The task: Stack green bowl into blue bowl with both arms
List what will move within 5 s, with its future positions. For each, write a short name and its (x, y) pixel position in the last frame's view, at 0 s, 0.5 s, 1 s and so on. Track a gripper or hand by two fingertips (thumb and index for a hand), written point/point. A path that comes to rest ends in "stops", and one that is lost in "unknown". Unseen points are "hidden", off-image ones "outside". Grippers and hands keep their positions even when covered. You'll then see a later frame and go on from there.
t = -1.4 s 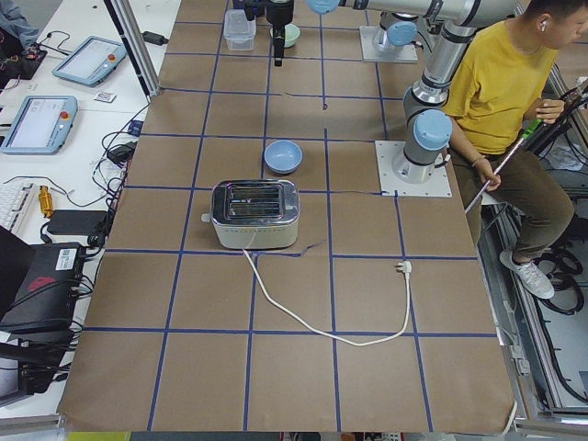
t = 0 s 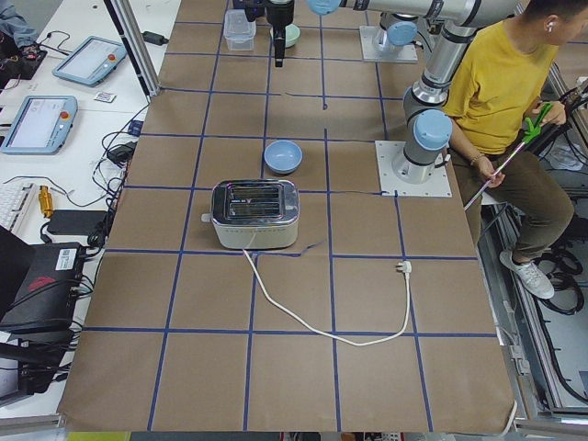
blue bowl: (283, 156) (283, 156) (283, 156) (283, 156) (283, 156) (283, 156) (282, 151) (280, 128) (277, 106) (279, 95) (282, 91)
hand on the left: (502, 175)/(495, 185) (502, 172)/(494, 181) (525, 169)/(518, 179) (546, 165)/(541, 175) (525, 154)/(523, 165) (508, 144)/(509, 155) (524, 144)/(524, 154) (529, 145)/(529, 154) (535, 145)/(535, 154) (542, 143)/(541, 152) (550, 139)/(549, 147)
hand on the right: (546, 106)/(555, 107) (549, 106)/(558, 108) (537, 116)/(543, 122) (523, 128)/(527, 138) (519, 136)/(522, 147) (515, 145)/(518, 157) (520, 162)/(519, 172) (514, 165)/(513, 174) (508, 167)/(507, 176) stops
robot's left gripper: (280, 69)/(279, 52) (280, 70)/(279, 52) (280, 72)/(280, 54) (280, 83)/(280, 65) (277, 130)/(277, 110) (280, 164)/(279, 144) (283, 179)/(283, 160) (282, 166)/(282, 165) (278, 128)/(278, 127) (282, 100)/(282, 99) (286, 102)/(286, 101)
robot's right gripper: outside outside outside outside outside outside (271, 6)/outside (272, 24)/(277, 13) (276, 30)/(281, 20) (279, 35)/(284, 25) (280, 38)/(285, 30)

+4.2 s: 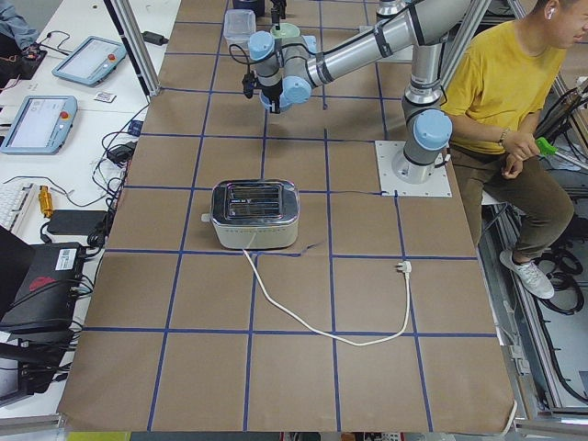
blue bowl: (277, 97) (280, 94) (283, 90) stops
green bowl: (285, 35) (282, 35) (280, 34) (277, 34) hidden hidden (257, 34) (267, 46) (276, 61) (280, 69) (285, 78)
hand on the left: (537, 145)/(537, 154) (545, 141)/(544, 150) (553, 138)/(551, 145) (560, 134)/(558, 141) outside outside outside (521, 173)/(532, 186) (526, 156)/(536, 167) (535, 123)/(543, 131) (544, 90)/(550, 95)
robot's left gripper: (279, 115)/(279, 114) (284, 99)/(284, 98) (287, 103)/(287, 102) (289, 101)/(289, 100) (274, 98)/(274, 85) (258, 92)/(262, 75) (271, 75)/(274, 58) stops
robot's right gripper: (279, 33)/(284, 22) (279, 36)/(284, 26) (282, 37)/(284, 33) (280, 32)/(281, 31) (277, 24)/(278, 24) (272, 19)/(273, 18) (262, 23)/(262, 23) (265, 43)/(265, 42) (282, 63)/(282, 63) (286, 72)/(286, 71) (290, 75)/(290, 75)

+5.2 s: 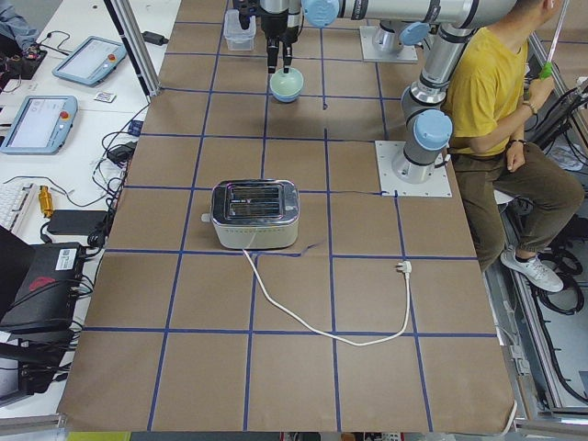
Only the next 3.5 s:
hand on the left: (548, 77)/(553, 81) (558, 43)/(566, 43) (562, 27)/(571, 25) (561, 27)/(570, 25) (561, 27)/(570, 24) (561, 28)/(570, 25) stops
robot's right gripper: (287, 75)/(287, 74) (280, 72)/(279, 63) (272, 53)/(273, 43) (272, 26)/(276, 16) (287, 7)/outside outside stops

